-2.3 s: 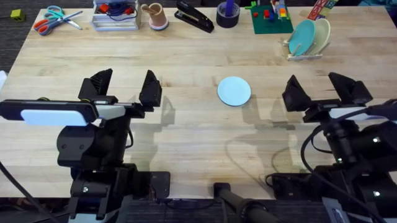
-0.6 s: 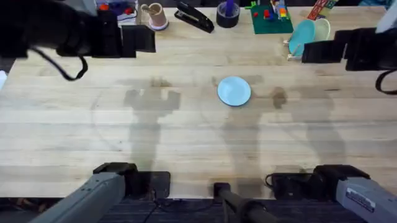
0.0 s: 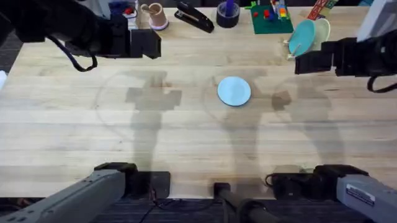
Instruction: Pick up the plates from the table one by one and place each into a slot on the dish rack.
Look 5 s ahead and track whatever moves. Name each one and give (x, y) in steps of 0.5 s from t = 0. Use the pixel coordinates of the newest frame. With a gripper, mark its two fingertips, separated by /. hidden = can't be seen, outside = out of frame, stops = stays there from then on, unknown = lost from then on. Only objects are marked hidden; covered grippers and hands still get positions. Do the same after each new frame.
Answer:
robot's left gripper: (116, 54)/(151, 53) (167, 48)/(167, 48) (205, 46)/(205, 46) (224, 68)/(224, 68) (229, 84)/(229, 84) (229, 88)/(229, 88) (223, 89)/(223, 89) (225, 90)/(225, 90) (225, 90)/(225, 90) (224, 84)/(224, 84) (219, 78)/(219, 78)

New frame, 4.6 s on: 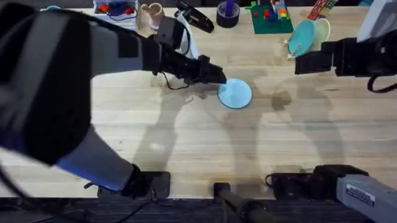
robot's left gripper: (225, 80)/(225, 80) (218, 77)/(218, 77) (225, 80)/(225, 80) (228, 81)/(228, 81) (228, 84)/(228, 84) (227, 91)/(227, 91) (230, 91)/(230, 91) stops
robot's right gripper: (301, 71)/(337, 70) (301, 71)/(337, 70) (301, 68)/(337, 68) (301, 68)/(337, 67) (301, 68)/(337, 67) (301, 68)/(337, 67) (301, 69)/(337, 68) (296, 70)/(330, 71) (277, 72)/(299, 82) (262, 79)/(276, 90) (248, 81)/(261, 91)

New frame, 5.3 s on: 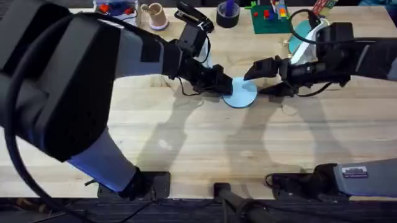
light blue plate: (240, 92) (239, 92) (239, 91) (242, 90) (261, 87) (302, 74) (354, 53) (369, 41) (379, 14) (381, 3) (379, 2)
robot's left gripper: (230, 91)/(230, 91) (230, 91)/(230, 91) (230, 91)/(230, 91) (229, 91)/(229, 91) (221, 83)/(221, 83) (201, 75)/(201, 75) (188, 53)/(200, 57) (178, 49)/(210, 60) stops
robot's right gripper: (246, 79)/(259, 91) (242, 80)/(255, 90) (244, 91)/(244, 91) (244, 91)/(244, 91) (262, 90)/(262, 90) (310, 79)/(310, 79) (363, 52)/(363, 52) (375, 42)/(375, 42) outside outside outside

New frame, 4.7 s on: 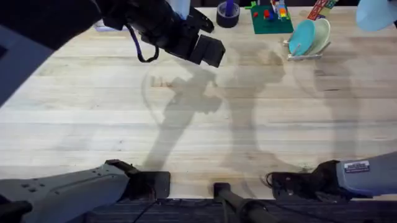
light blue plate: (380, 4) (379, 1) (363, 5) (347, 11) (341, 10) (329, 19) (322, 25) (317, 30) (313, 34) (310, 36) (309, 37)
robot's right gripper: outside outside outside (353, 8)/(353, 8) (348, 6)/(348, 6) (335, 17)/(335, 17) (327, 18)/(327, 18) (321, 26)/(321, 26) (321, 26)/(321, 26) (319, 26)/(323, 26) (322, 23)/(326, 23)

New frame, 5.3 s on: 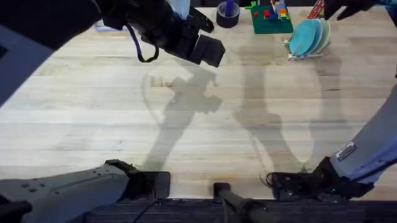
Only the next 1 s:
robot's right gripper: (330, 17)/(340, 17) (329, 14)/(368, 14) (329, 21)/(373, 20)

